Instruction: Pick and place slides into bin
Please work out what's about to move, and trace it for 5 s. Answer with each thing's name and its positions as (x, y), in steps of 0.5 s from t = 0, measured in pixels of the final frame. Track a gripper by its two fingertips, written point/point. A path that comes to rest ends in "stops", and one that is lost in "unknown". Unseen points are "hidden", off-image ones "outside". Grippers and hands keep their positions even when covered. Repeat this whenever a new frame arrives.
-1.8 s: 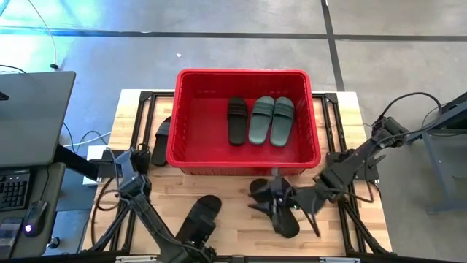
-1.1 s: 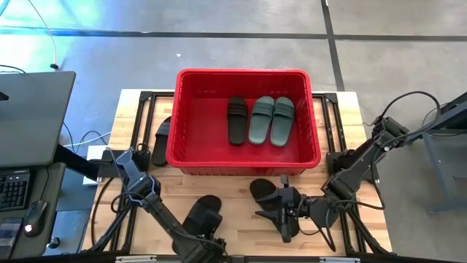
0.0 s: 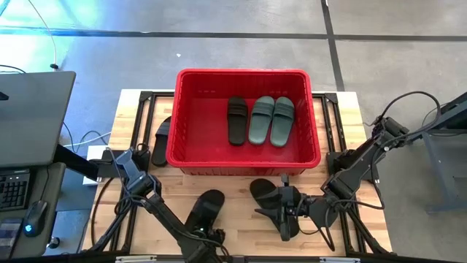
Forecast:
black slide sandal: (202, 221) (203, 232) (219, 179) (219, 128) (213, 114) (212, 119) stops
robot's left gripper: (208, 216)/(207, 217) (216, 227)/(216, 227) (224, 185)/(224, 185) (223, 107)/(223, 108) (209, 100)/(209, 100) (211, 107)/(212, 108) (212, 106)/(213, 110) (219, 108)/(220, 114) (216, 99)/(217, 106) (211, 106)/(212, 114) (212, 137)/(211, 145)
robot's right gripper: (255, 210)/(256, 201) (255, 209)/(255, 199) (276, 207)/(275, 196) (278, 192)/(279, 181) (280, 162)/(285, 153) (275, 147)/(280, 138) (274, 149)/(279, 140) (271, 159)/(274, 149) (273, 164)/(276, 154) (280, 172)/(283, 163) (290, 196)/(291, 188)

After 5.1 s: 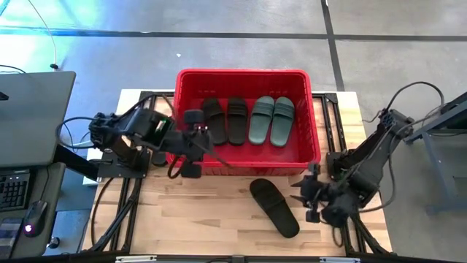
black slide sandal: (274, 207) (277, 206) (280, 205) (283, 203) (303, 183) (290, 137) (263, 134) (244, 131) (237, 129) (232, 132) (227, 136)
robot's left gripper: (211, 142)/(211, 150) (205, 164)/(204, 173) (203, 168)/(202, 177) (204, 168)/(202, 177) (204, 167)/(203, 176) (204, 167)/(202, 176) (205, 162)/(203, 171) (197, 151)/(196, 160) (193, 145)/(191, 154) (192, 138)/(191, 148) (191, 130)/(192, 140)
robot's right gripper: (290, 197)/(291, 188) (280, 208)/(279, 201) (270, 192)/(270, 187) (281, 188)/(281, 188) (294, 165)/(294, 165) (283, 119)/(283, 119) (253, 116)/(253, 116) (233, 116)/(233, 116) (226, 113)/(226, 113) (220, 120)/(220, 120) (213, 119)/(213, 119)

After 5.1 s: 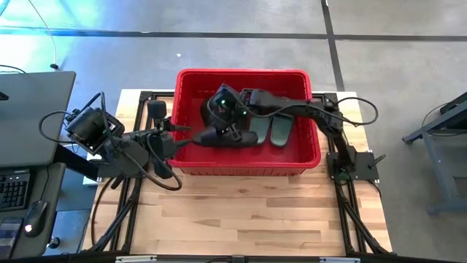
black slide sandal: (225, 137) (225, 146) (218, 147) stops
robot's left gripper: (191, 130)/(192, 140) (192, 131)/(192, 141) (192, 132)/(192, 142) (192, 134)/(192, 144) (186, 130)/(186, 140) (169, 123)/(170, 132) (166, 126)/(167, 134) (159, 126)/(160, 133) (157, 142)/(158, 150) (152, 161)/(152, 167) (156, 167)/(155, 173)
robot's right gripper: (214, 125)/(214, 125) (216, 143)/(213, 139) (221, 144)/(215, 136) (235, 145)/(232, 136) (269, 123)/(269, 111) (294, 128)/(291, 116) (319, 119)/(318, 111) (306, 128)/(305, 121) (295, 131)/(294, 125) stops

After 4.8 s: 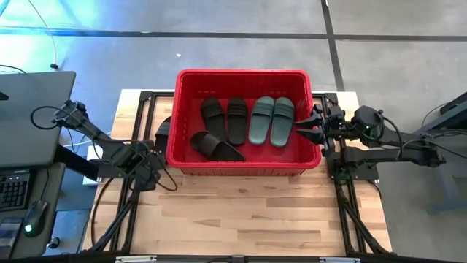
black slide sandal: (217, 147) (217, 147) (217, 147) (220, 147) (223, 147) (223, 148) (226, 153) (222, 155) (225, 148) stops
black slide sandal: (164, 141) (164, 141) (164, 141) (165, 139) (166, 138) (167, 140) (169, 163) (166, 169) (163, 159) (162, 167) (169, 189)
red plastic bin: (243, 121) (243, 121) (243, 121) (247, 122) (250, 122) (251, 122) (254, 126) (251, 129) (253, 123) stops
robot's left gripper: (156, 165)/(156, 171) (156, 165)/(156, 172) (161, 166)/(162, 172) (162, 159)/(164, 164) (165, 160)/(167, 165) (165, 162)/(166, 163) (164, 185)/(164, 185) (158, 194)/(158, 194) (165, 174)/(165, 174) (164, 191)/(164, 191) (167, 221)/(167, 221)
robot's right gripper: (296, 131)/(294, 125) (296, 130)/(294, 124) (296, 130)/(295, 124) (296, 130)/(294, 124) (297, 133)/(295, 127) (297, 133)/(295, 127) (297, 133)/(295, 127) (295, 135)/(293, 128) (296, 138)/(293, 132) stops

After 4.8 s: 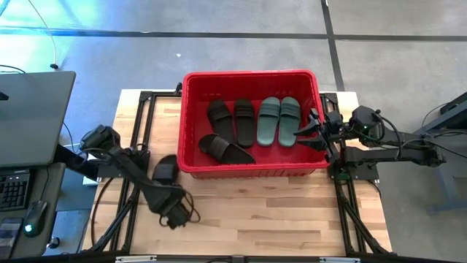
black slide sandal: (163, 180) (179, 207) (213, 173) (235, 126) (232, 128) (225, 139) (226, 142) stops
robot's left gripper: (164, 208)/(164, 208) (167, 241)/(167, 241) (198, 212)/(198, 212) (211, 150)/(211, 150) (208, 135)/(208, 135) (207, 150)/(207, 150) (211, 149)/(208, 153) (212, 148)/(206, 158) (216, 130)/(210, 144) (185, 110)/(182, 126) (177, 111)/(176, 127)
robot's right gripper: (297, 141)/(294, 135) (297, 141)/(294, 135) (297, 141)/(294, 134) (295, 132)/(294, 126) (298, 131)/(296, 124) (299, 131)/(297, 124) (300, 131)/(297, 125) (300, 131)/(297, 125) (296, 137)/(293, 132) (337, 133)/(333, 127) (326, 130)/(324, 124)

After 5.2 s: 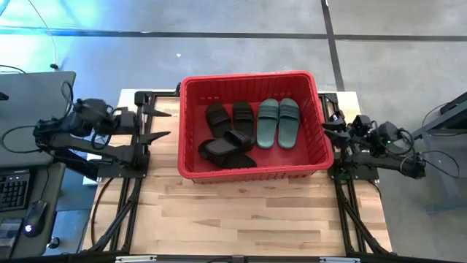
robot's left gripper: (173, 116)/(173, 132) (163, 121)/(164, 135) (162, 126)/(163, 140) (170, 133)/(170, 147) (175, 138)/(175, 151) (179, 143)/(178, 156) stops
robot's right gripper: (323, 131)/(320, 125) (323, 132)/(321, 127) (320, 131)/(317, 126) (315, 130)/(313, 125) (312, 131)/(310, 126) (306, 134)/(304, 129) stops

